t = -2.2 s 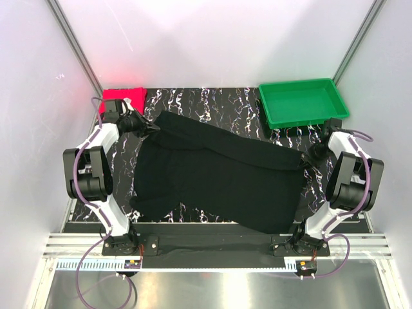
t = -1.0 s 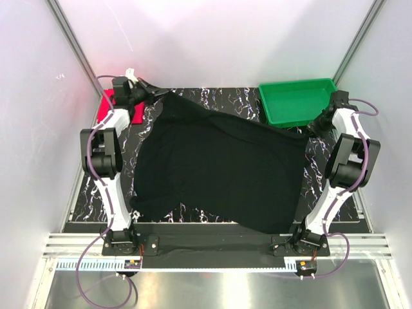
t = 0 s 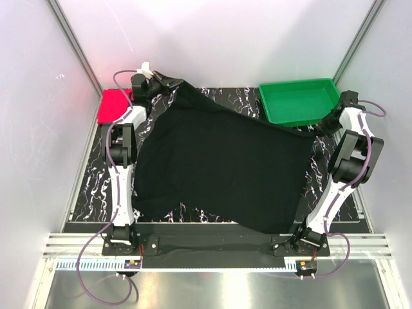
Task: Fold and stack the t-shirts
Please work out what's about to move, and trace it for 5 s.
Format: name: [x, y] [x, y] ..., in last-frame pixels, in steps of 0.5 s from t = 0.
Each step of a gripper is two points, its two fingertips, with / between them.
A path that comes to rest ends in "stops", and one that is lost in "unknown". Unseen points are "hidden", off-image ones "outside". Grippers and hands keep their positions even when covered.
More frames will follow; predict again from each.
black t-shirt: [219, 164] [218, 167] [218, 170] stops
robot's left gripper: [181, 80]/[181, 80] [171, 87]/[171, 87] [167, 109]/[167, 109] [164, 115]/[164, 115] [163, 120]/[163, 120] [162, 123]/[162, 123] [162, 124]/[162, 124] [162, 124]/[162, 124] [161, 128]/[161, 128] [162, 135]/[162, 135] [162, 138]/[162, 138]
robot's right gripper: [314, 135]/[314, 135] [310, 146]/[310, 146] [307, 154]/[307, 154] [304, 160]/[304, 160] [303, 164]/[303, 164] [302, 168]/[302, 168] stops

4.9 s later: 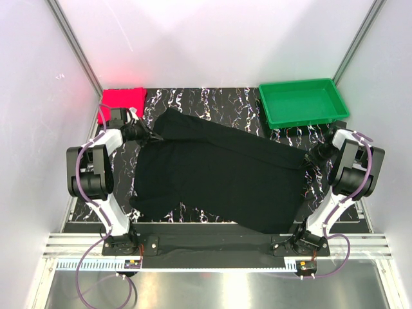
robot's left gripper: [162, 138]/[162, 138] [158, 141]/[160, 138] [159, 118]/[167, 114] [168, 110]/[175, 107] [172, 110]/[176, 106] [175, 108]/[176, 107] [172, 106]/[173, 106] [173, 105]/[173, 104] [169, 104]/[169, 104] [166, 104]/[167, 103] [155, 104]/[160, 99]
robot's right gripper: [302, 168]/[302, 168] [307, 163]/[314, 170] [311, 146]/[320, 154] [310, 146]/[320, 154] [308, 149]/[319, 157] [308, 151]/[317, 157] [308, 151]/[317, 158] [306, 152]/[316, 159] [308, 155]/[312, 157] [306, 146]/[310, 150] [307, 145]/[318, 156]

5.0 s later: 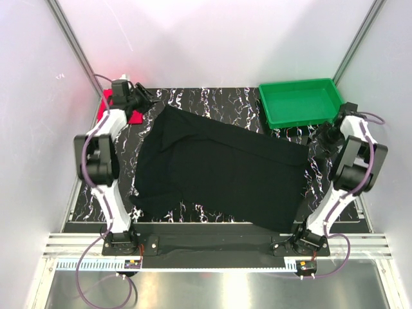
robot's left gripper: [154, 105]/[159, 99] [164, 154]/[170, 151] [165, 155]/[171, 152] [168, 155]/[174, 152] [168, 152]/[174, 149] [164, 147]/[171, 143] [156, 140]/[165, 135] [159, 146]/[168, 143] [162, 147]/[166, 145] [168, 141]/[168, 141] [173, 119]/[173, 119]
robot's right gripper: [307, 146]/[318, 156] [301, 168]/[303, 170] [299, 174]/[299, 174] [301, 162]/[301, 162] [304, 153]/[304, 153] [295, 149]/[299, 154] [239, 126]/[246, 131] [229, 141]/[236, 147] [226, 140]/[233, 145] [214, 140]/[219, 144] [205, 144]/[205, 144]

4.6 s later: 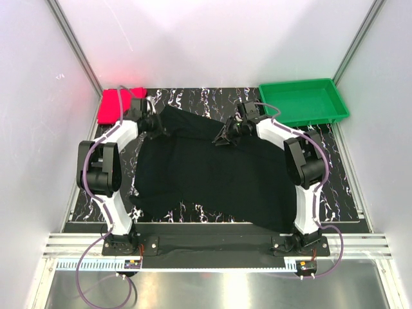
robot's left gripper: [169, 134]/[169, 134] [174, 120]/[174, 120] [175, 107]/[179, 103] [164, 116]/[173, 112] [170, 124]/[176, 120] [174, 123]/[179, 118] [181, 124]/[184, 120] [185, 123]/[185, 123] [186, 125]/[186, 125] [181, 137]/[184, 133] [155, 144]/[163, 138]
robot's right gripper: [214, 142]/[216, 144] [202, 143]/[203, 143] [202, 146]/[202, 146] [220, 145]/[220, 146] [251, 147]/[252, 148] [259, 151]/[260, 151] [258, 152]/[259, 153] [258, 152]/[259, 153] [257, 153]/[258, 154] [251, 150]/[252, 152] [206, 141]/[210, 146]

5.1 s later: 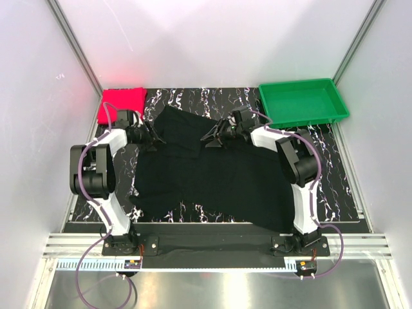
robot's left gripper: [157, 148]/[165, 142] [160, 147]/[166, 143] [163, 152]/[168, 149] [160, 153]/[167, 148] [163, 152]/[166, 150] [165, 148]/[165, 148] [163, 134]/[163, 134] [162, 124]/[162, 124] stops
robot's right gripper: [202, 140]/[206, 146] [202, 145]/[206, 150] [201, 147]/[205, 152] [199, 149]/[203, 154] [200, 150]/[203, 155] [200, 151]/[204, 157] [198, 149]/[201, 155] [196, 149]/[199, 154] [193, 148]/[195, 151] [192, 148]/[194, 152] [190, 149]/[192, 152]

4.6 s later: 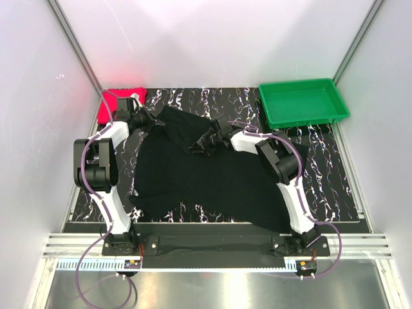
robot's left gripper: [163, 124]/[163, 124] [164, 124]/[164, 124] [164, 127]/[164, 127] [162, 135]/[162, 135] [161, 141]/[161, 141] [158, 145]/[158, 145] [158, 150]/[158, 150] [149, 149]/[156, 145] [166, 131]/[172, 127] [171, 117]/[176, 113] [167, 116]/[174, 111]
robot's right gripper: [191, 149]/[193, 152] [190, 150]/[191, 151] [191, 151]/[191, 151] [194, 151]/[194, 151] [196, 150]/[196, 150] [199, 150]/[199, 150] [202, 152]/[202, 152] [219, 151]/[228, 156] [250, 152]/[260, 157] [263, 156]/[275, 163] [264, 156]/[276, 163]

